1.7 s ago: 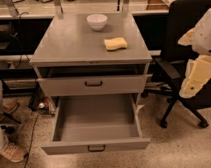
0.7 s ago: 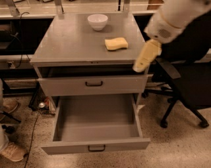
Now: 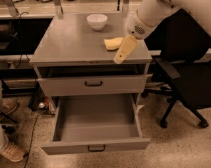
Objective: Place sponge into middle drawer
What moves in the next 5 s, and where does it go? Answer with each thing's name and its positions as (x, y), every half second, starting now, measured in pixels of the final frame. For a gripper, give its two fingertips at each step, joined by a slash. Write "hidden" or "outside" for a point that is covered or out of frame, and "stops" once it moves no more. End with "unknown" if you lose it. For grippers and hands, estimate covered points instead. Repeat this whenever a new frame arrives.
yellow sponge: (116, 44) (116, 44) (116, 44) (116, 44) (116, 44) (117, 44) (118, 44) (119, 44) (125, 45) (131, 57) (134, 63)
robot gripper: (117, 61)/(119, 55) (111, 56)/(112, 49) (107, 53)/(108, 46) (104, 50)/(105, 44) (100, 48)/(102, 42) (105, 48)/(107, 42) (110, 49)/(111, 42) (112, 49)/(113, 43) (117, 49)/(117, 44) (122, 60)/(123, 55) (125, 67)/(125, 61)

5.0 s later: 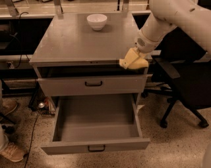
yellow sponge: (134, 63) (134, 79) (128, 91) (120, 100) (112, 109) (100, 116) (87, 123) (78, 124) (72, 125) stops
robot gripper: (125, 67)/(125, 61) (125, 82)/(125, 77) (120, 94)/(121, 88) (113, 103)/(114, 97) (106, 112)/(107, 106) (94, 118)/(94, 113) (81, 124)/(81, 119) (71, 125)/(72, 120) (64, 125)/(66, 120) stops

